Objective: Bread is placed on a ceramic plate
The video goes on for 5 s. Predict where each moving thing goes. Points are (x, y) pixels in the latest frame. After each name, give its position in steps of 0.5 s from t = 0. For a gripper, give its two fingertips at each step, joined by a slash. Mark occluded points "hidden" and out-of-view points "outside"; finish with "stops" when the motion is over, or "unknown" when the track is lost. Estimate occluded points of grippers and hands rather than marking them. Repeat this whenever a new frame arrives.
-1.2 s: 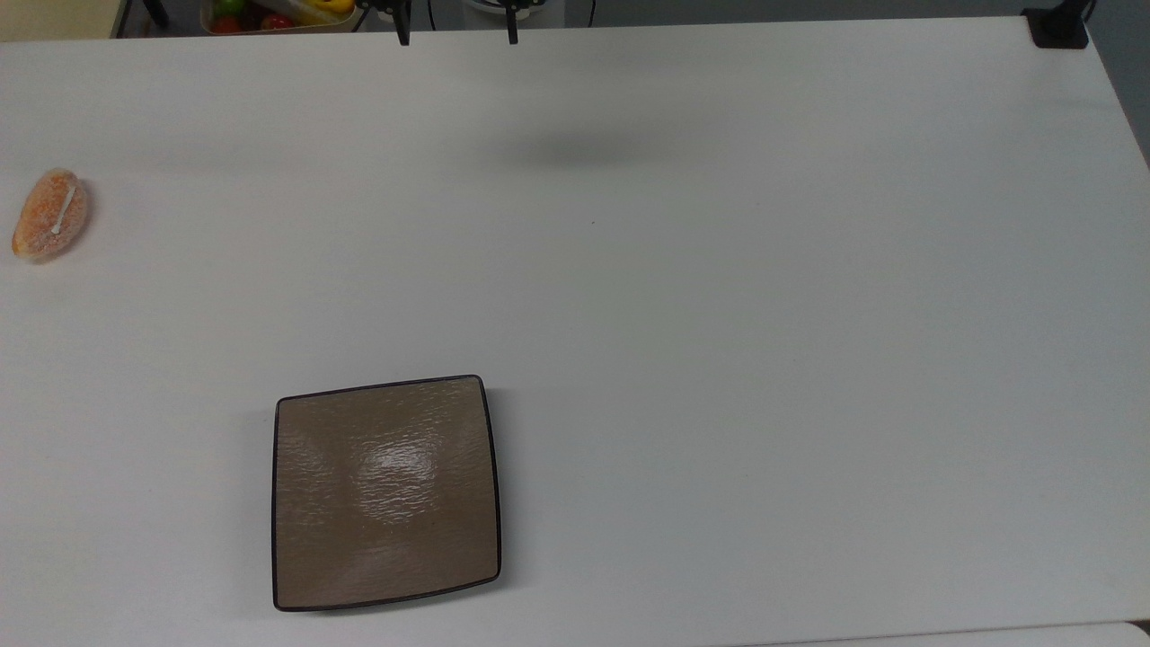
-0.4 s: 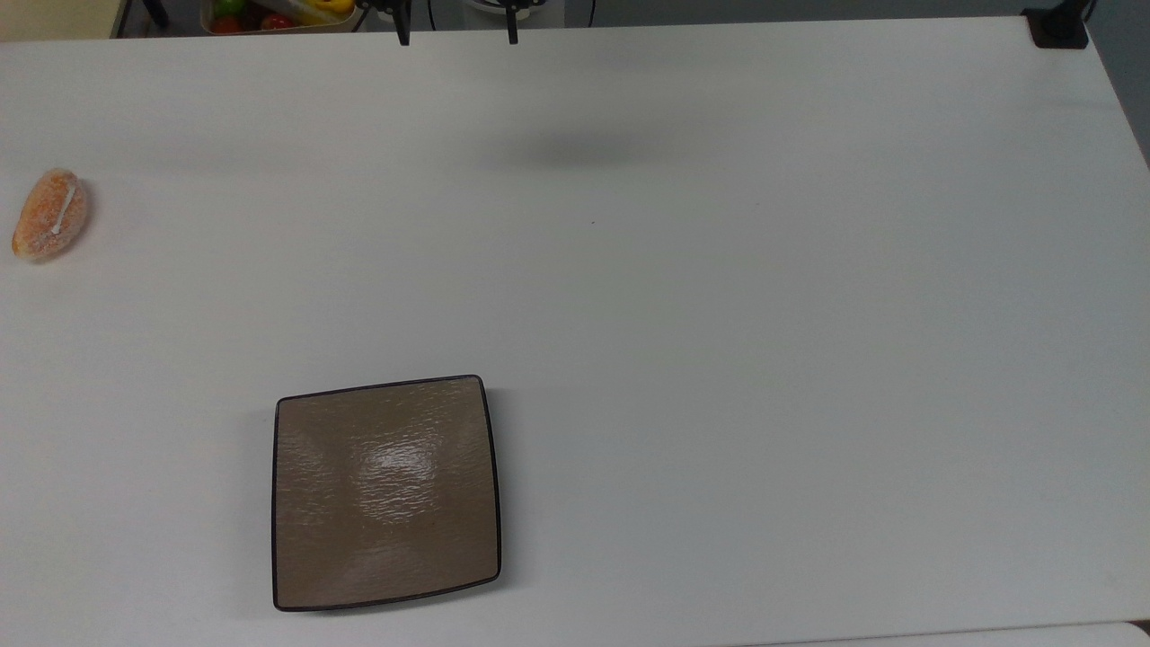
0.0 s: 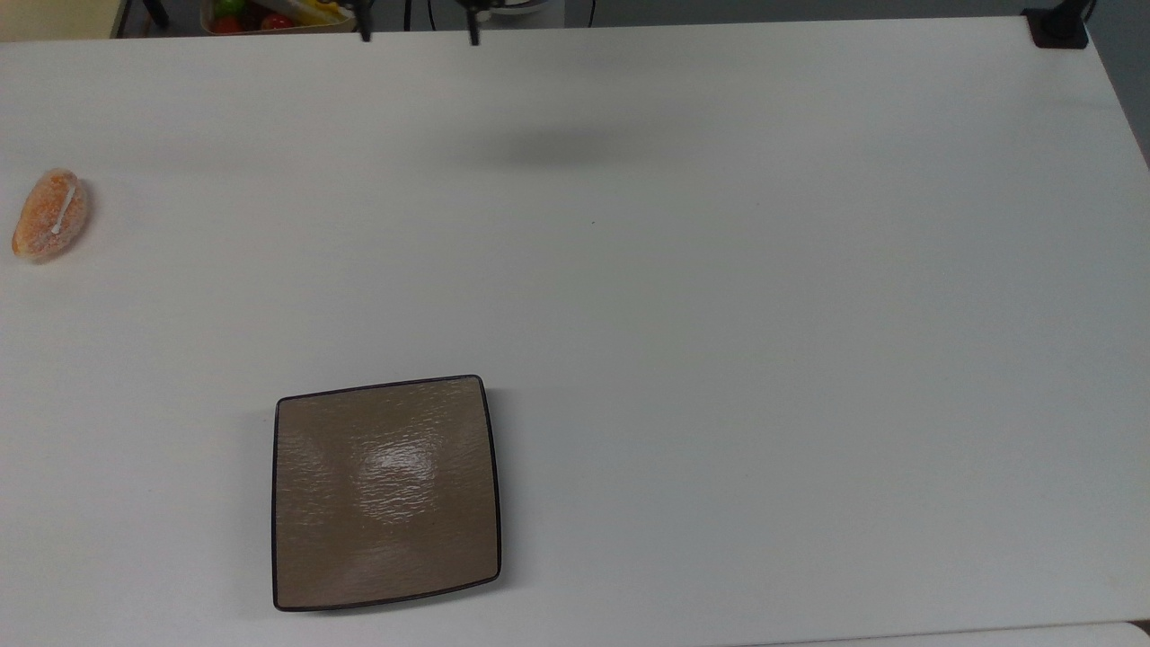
plush bread roll: (50, 216) (50, 216) (50, 216) (50, 216) (50, 216) (50, 216) (49, 216) (47, 217) (43, 226) (70, 277) (155, 348)
gripper: (368, 35)/(467, 39) (209, 57)/(309, 80) (90, 86)/(191, 118) (27, 150)/(122, 183) (11, 203)/(99, 231) (15, 210)/(101, 234) (20, 226)/(66, 239) (34, 232)/(52, 237) (27, 238)/(40, 241) (50, 290)/(64, 293) (135, 359)/(150, 361)

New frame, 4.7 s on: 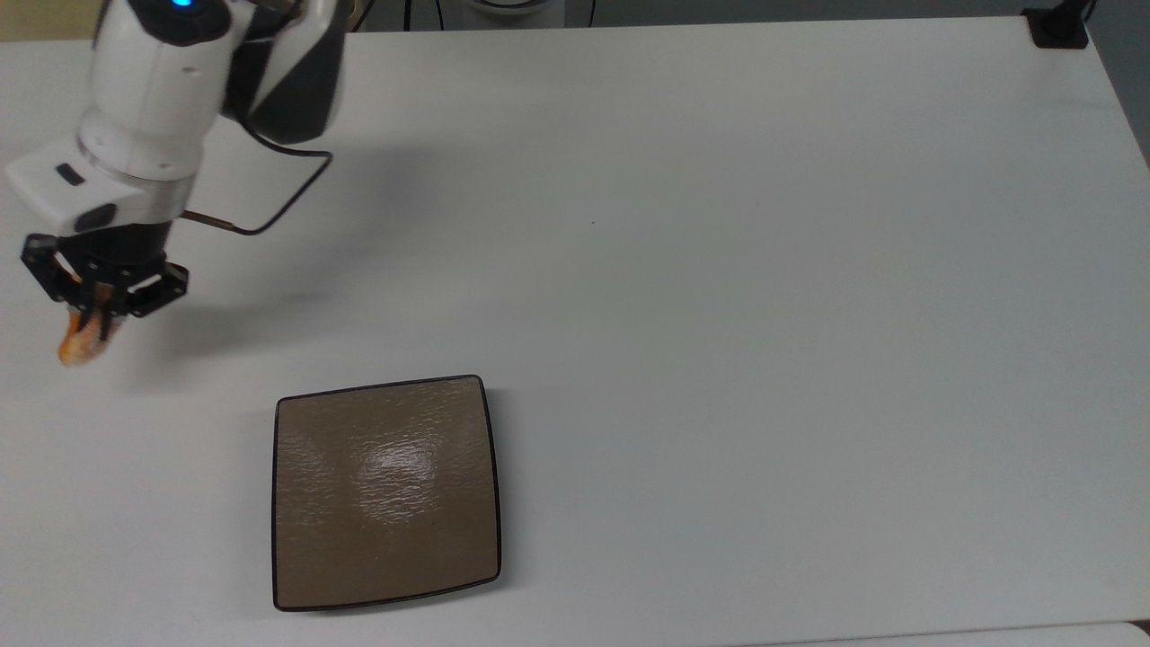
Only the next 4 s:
plush bread roll: (95, 315) (213, 381) (311, 440) (365, 467) (380, 484) (388, 484) stops
gripper: (80, 326)/(96, 329) (209, 388)/(225, 389) (287, 452)/(338, 450) (277, 449)/(372, 445) (259, 423)/(357, 425) (282, 345)/(381, 351) (361, 226)/(458, 226) (406, 107)/(505, 107) (439, 65)/(535, 62)

